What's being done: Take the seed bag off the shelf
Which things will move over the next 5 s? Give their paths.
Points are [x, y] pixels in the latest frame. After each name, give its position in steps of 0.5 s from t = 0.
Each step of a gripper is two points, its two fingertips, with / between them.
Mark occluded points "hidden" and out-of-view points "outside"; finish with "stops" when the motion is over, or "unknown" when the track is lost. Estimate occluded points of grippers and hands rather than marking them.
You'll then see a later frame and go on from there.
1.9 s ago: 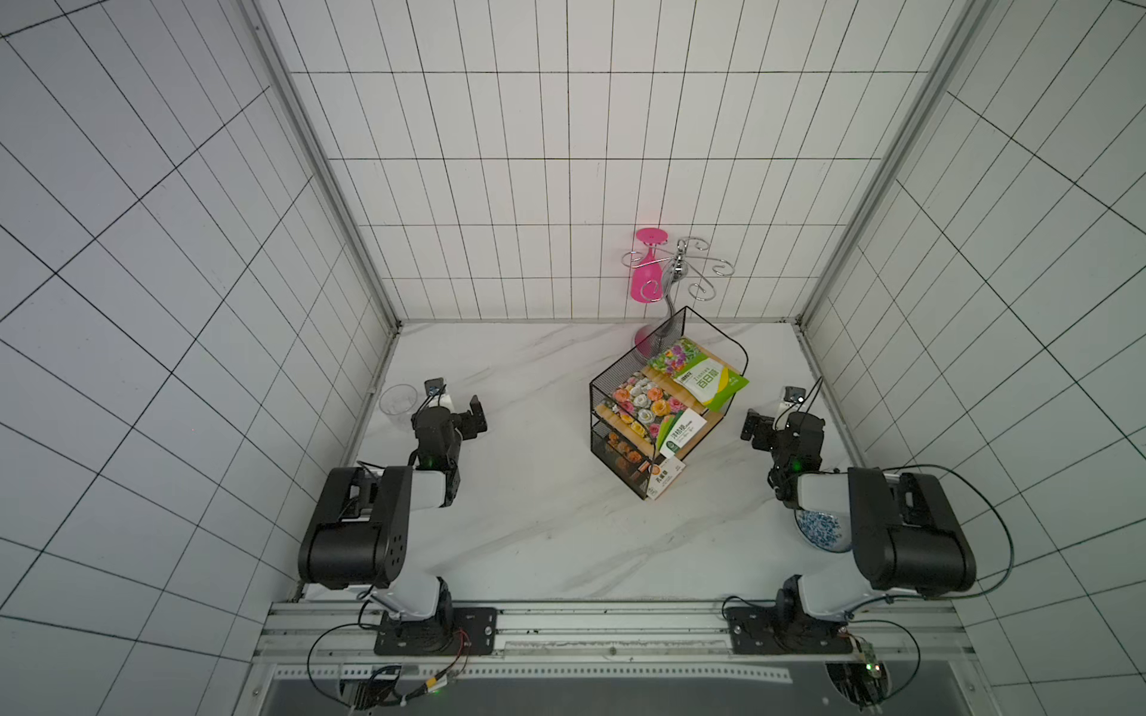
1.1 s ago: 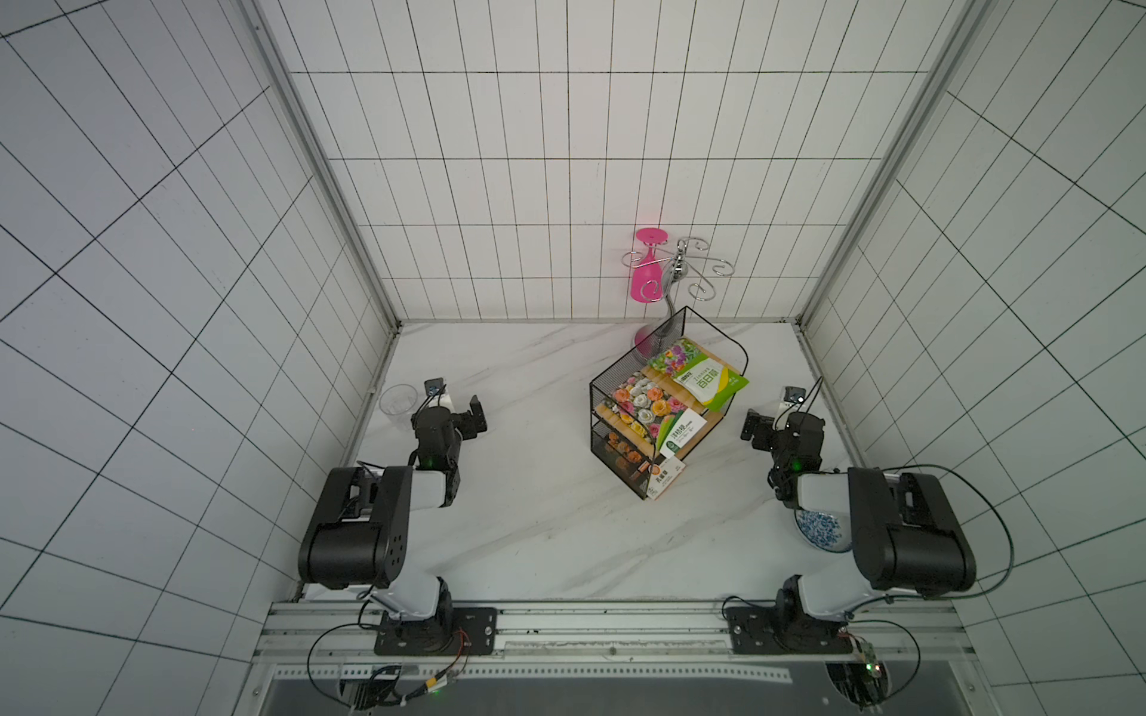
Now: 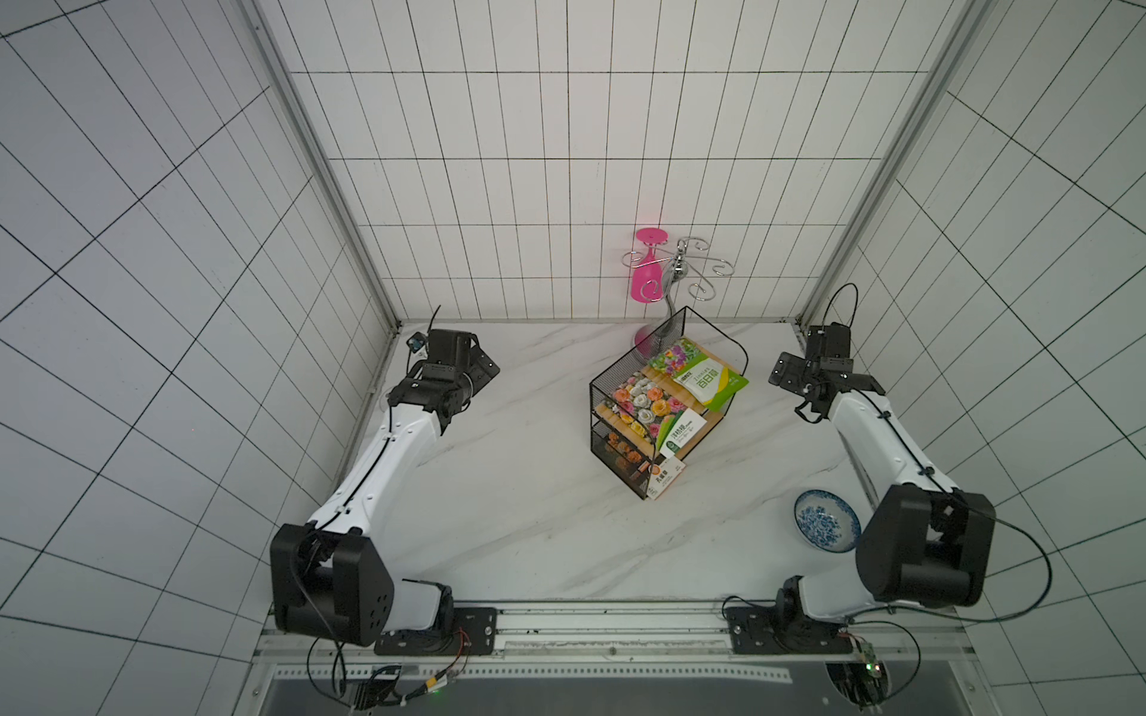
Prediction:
black wire shelf with wooden boards: [666, 401] [666, 401] [666, 401] [660, 398] [642, 387] [626, 376] [611, 375] stops
multicolored flower seed bag: [657, 410] [657, 410] [657, 410] [650, 407] [622, 391] [596, 378] [582, 375] stops
green and white seed bag: [698, 374] [698, 374] [698, 374] [693, 372] [677, 367] [660, 364] [645, 361] stops
orange marigold seed bag: [643, 460] [643, 460] [643, 460] [636, 457] [611, 438] [588, 420] [575, 419] stops
purple flower seed bag: hidden hidden hidden hidden [654, 412] [647, 410] [634, 407] stops
robot's left gripper: [451, 394]/[484, 363] [518, 420]/[549, 381] [567, 422]/[601, 386] [602, 397]/[636, 364] [576, 362]/[609, 333] [556, 343]/[591, 320] [532, 342]/[568, 320] [508, 374]/[546, 346] [560, 428]/[589, 389] [578, 420]/[597, 384] [576, 420]/[595, 385]
robot's right gripper: [787, 371]/[834, 390] [769, 373]/[814, 394] [758, 355]/[798, 377] [747, 348]/[786, 369] [727, 360]/[765, 380] [708, 365]/[746, 383] [708, 370]/[746, 389] [700, 371]/[737, 391] [698, 381]/[734, 401] [693, 377]/[728, 397] [681, 367]/[715, 383]

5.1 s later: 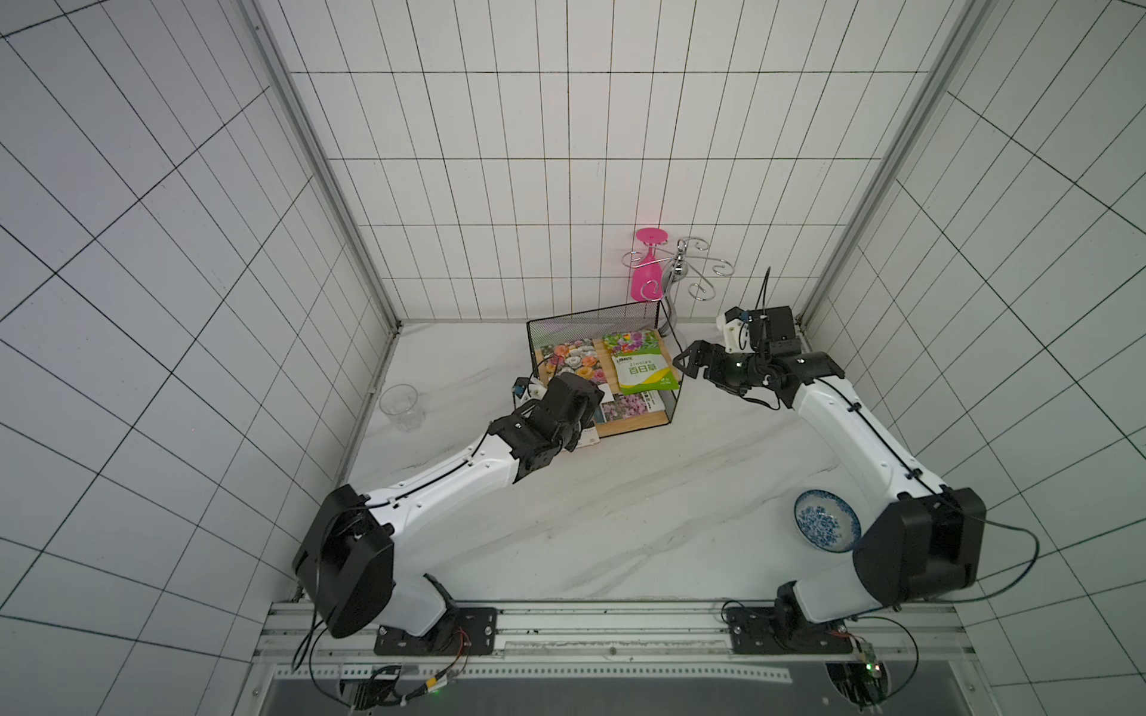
black wire shelf with wooden boards: [605, 374] [605, 374] [596, 371] [589, 369] stops
multicolored flower seed bag: [577, 374] [577, 374] [566, 369] [559, 367] [553, 367] [553, 367] [554, 367] [555, 367] [554, 373] [552, 377] [552, 384]
green and white seed bag: [639, 360] [639, 360] [630, 361] [624, 364] stops
orange marigold seed bag: [569, 419] [569, 419] [559, 413] [552, 408] stops
robot's left gripper: [574, 421]/[593, 385] [546, 416]/[568, 381] [515, 402]/[541, 372] [504, 372]/[534, 344] [504, 404]/[535, 371] [523, 409]/[543, 382] [531, 402]/[545, 381] [539, 397]/[548, 383] [539, 397]/[543, 389] [541, 397]/[542, 396] [539, 400]/[539, 399]
robot's right gripper: [674, 361]/[706, 375] [658, 357]/[684, 366] [644, 357]/[670, 367] [632, 360]/[657, 370] [618, 364]/[645, 375] [618, 365]/[645, 376] [618, 365]/[645, 376] [618, 365]/[645, 376] [619, 365]/[647, 376] [621, 365]/[649, 375] [629, 366]/[659, 374]

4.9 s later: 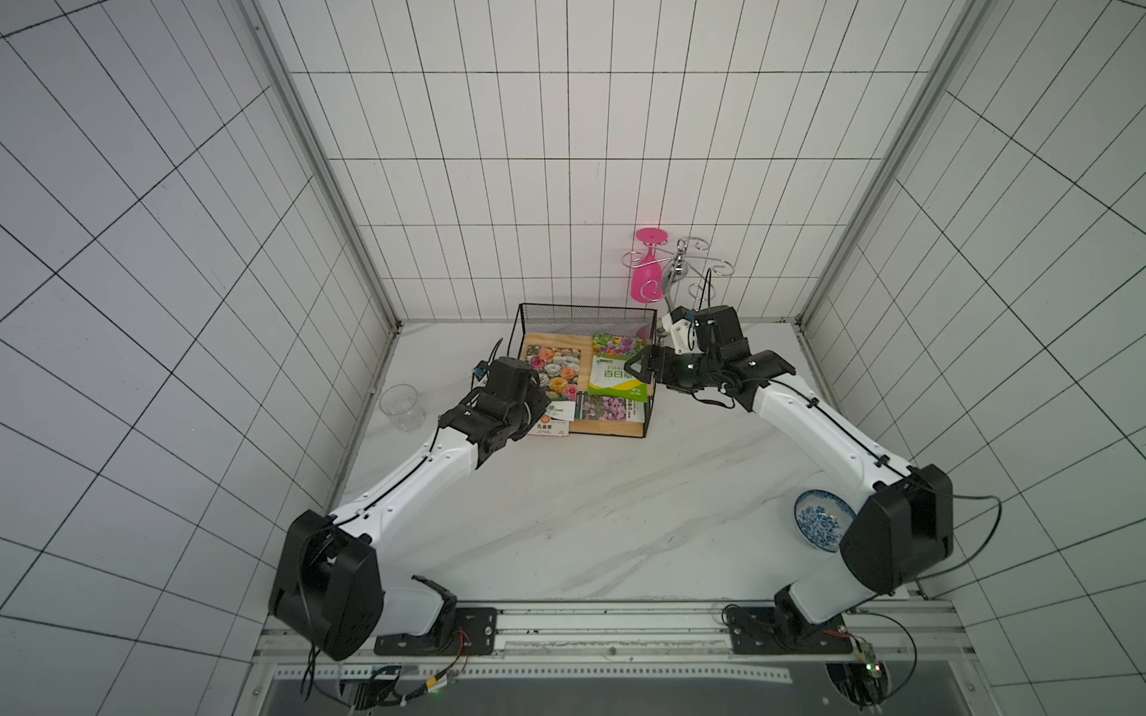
multicolored flower seed bag: [552, 381] [555, 394] [566, 421] [521, 441] [491, 452] [485, 446] [489, 435] [489, 435] hidden hidden hidden
robot's left gripper: [540, 401]/[541, 400] [542, 408]/[542, 408] [551, 434]/[552, 434] [515, 443]/[515, 443] [481, 475]/[481, 475] [478, 460]/[479, 460] [454, 473]/[476, 434] [465, 468]/[493, 429] [512, 437]/[546, 405] [526, 421]/[560, 390] [559, 422]/[593, 393]
robot's right gripper: [625, 366]/[654, 375] [638, 362]/[669, 370] [643, 362]/[675, 369] [643, 362]/[675, 370] [640, 367]/[672, 375] [639, 368]/[671, 376] [641, 371]/[673, 378] [645, 367]/[678, 374] [654, 390]/[685, 404] [657, 397]/[684, 422] [654, 392]/[680, 418]

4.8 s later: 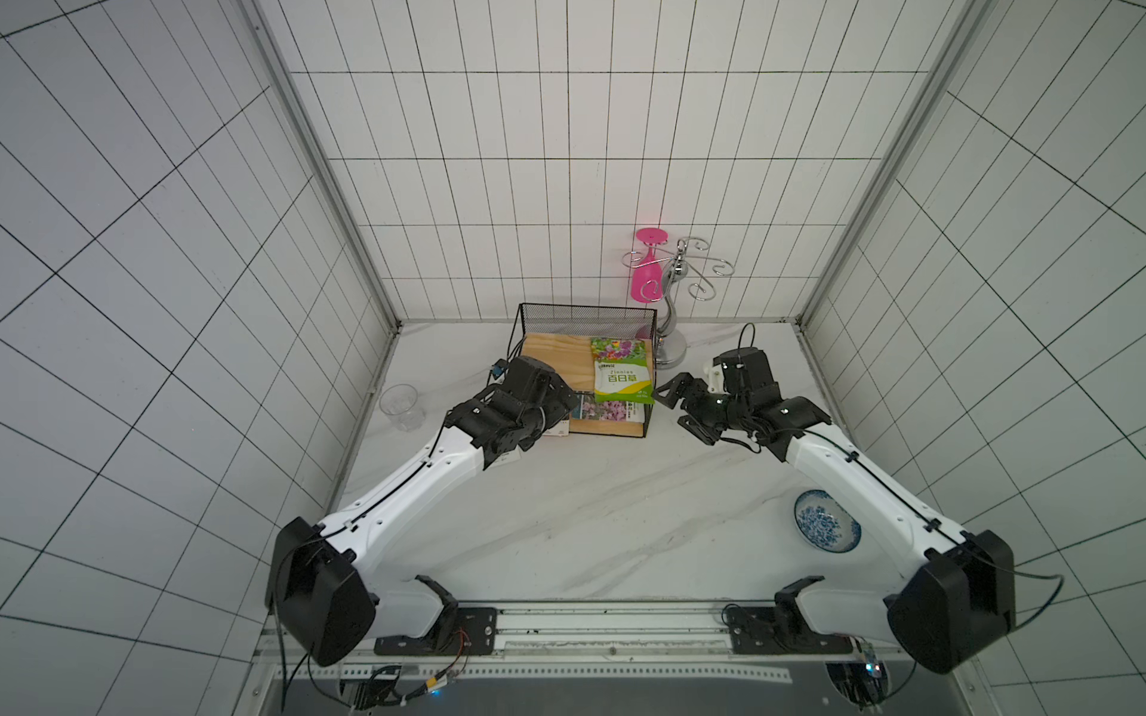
green and white seed bag: [623, 371] [623, 371] [623, 371] [621, 372] [613, 380] [608, 401] [617, 453] [635, 475] [656, 477] stops
robot's left gripper: [539, 424]/[572, 393] [584, 410]/[615, 380] [599, 399]/[618, 378] [606, 395]/[614, 385] [605, 389]/[606, 388] [597, 405]/[597, 405] [598, 456]/[598, 456] [621, 480]/[622, 480] [620, 488]/[639, 476] [552, 465]/[576, 443] [540, 459]/[560, 437]
robot's right gripper: [653, 394]/[678, 420] [657, 391]/[684, 417] [679, 387]/[706, 413] [679, 388]/[707, 414] [681, 387]/[709, 413] [687, 388]/[716, 413] [691, 389]/[720, 414] [694, 391]/[724, 416] stops

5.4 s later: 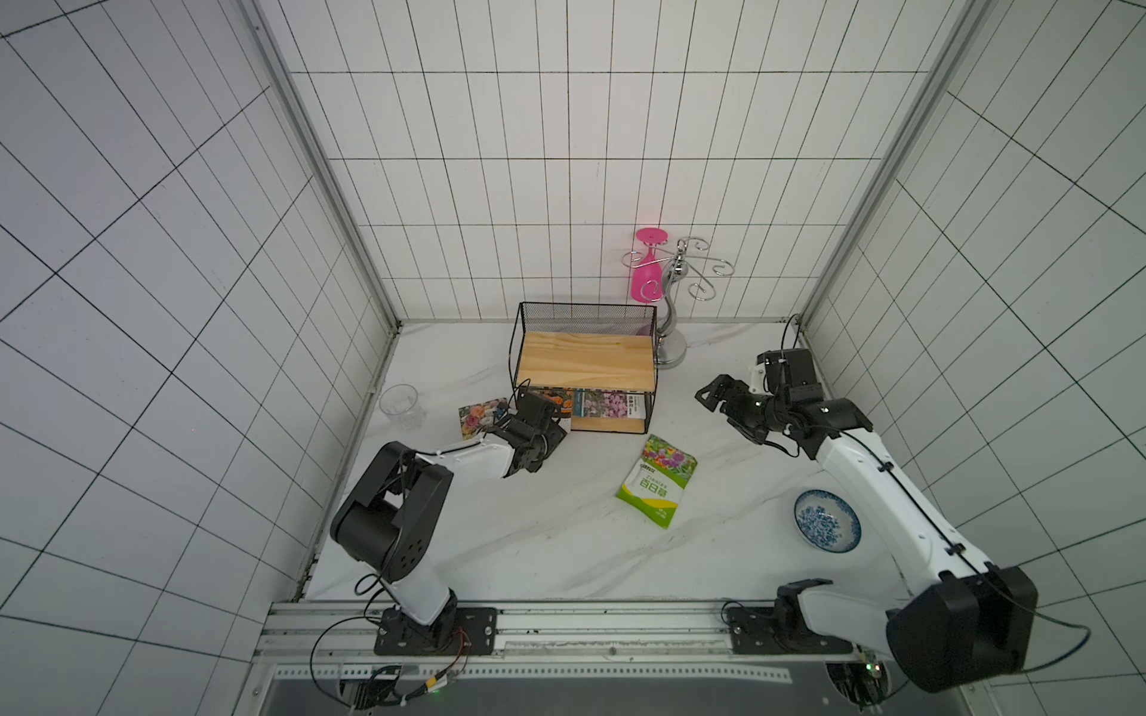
orange marigold seed bag: [548, 403] [550, 401] [551, 399] [550, 404] [547, 405] [546, 403] [541, 408] [539, 424] [553, 458] [547, 471] [544, 474]
robot's left gripper: [541, 451]/[558, 431] [543, 437]/[555, 420] [548, 428]/[553, 420] [548, 428]/[549, 428] [547, 425]/[547, 424] [539, 423]/[539, 422] [537, 419]/[537, 419] [534, 437]/[535, 437] [535, 485]/[535, 485] [515, 527]/[531, 504] [564, 441]/[583, 418]
robot's right gripper: [698, 395]/[729, 419] [701, 396]/[733, 420] [701, 398]/[733, 421] [700, 399]/[732, 422] [700, 399]/[733, 422] [700, 400]/[732, 423] [685, 393]/[717, 412] [663, 360]/[694, 374] stops

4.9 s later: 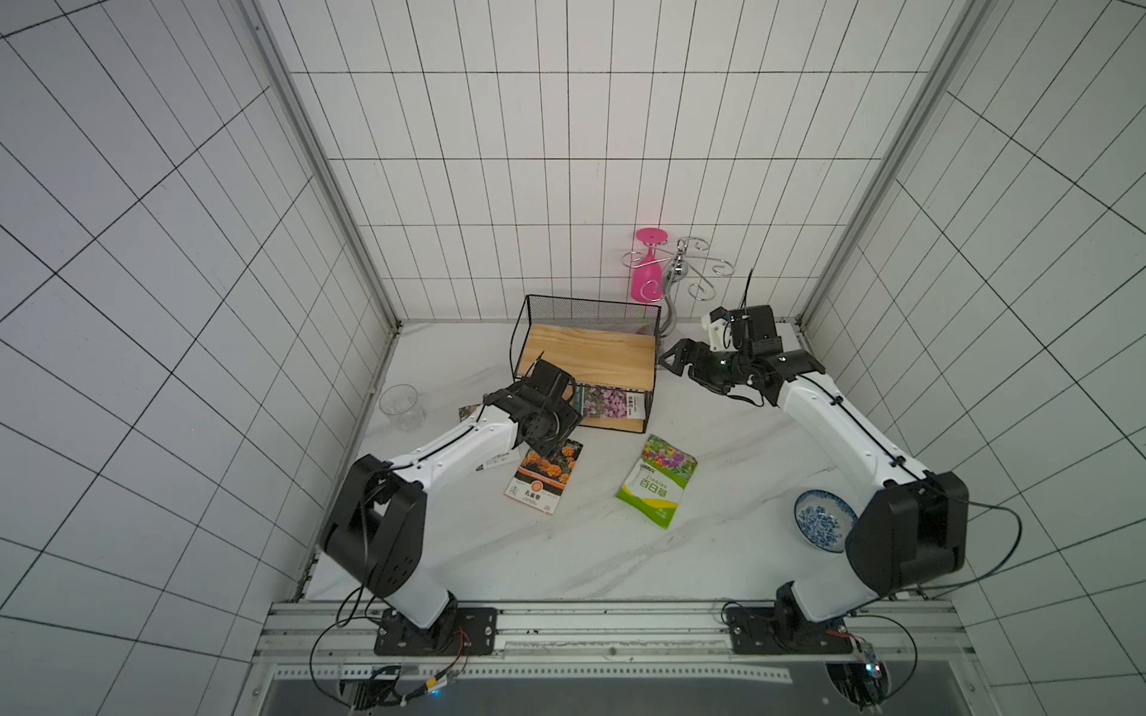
robot's left gripper: [559, 444]/[576, 422] [579, 431]/[600, 405] [587, 429]/[605, 403] [586, 429]/[592, 417] [584, 411]/[586, 407] [597, 390]/[598, 389] [597, 388]/[597, 388] [595, 399]/[596, 399] [595, 414]/[598, 409] [571, 404]/[577, 391] [568, 416]/[573, 405]

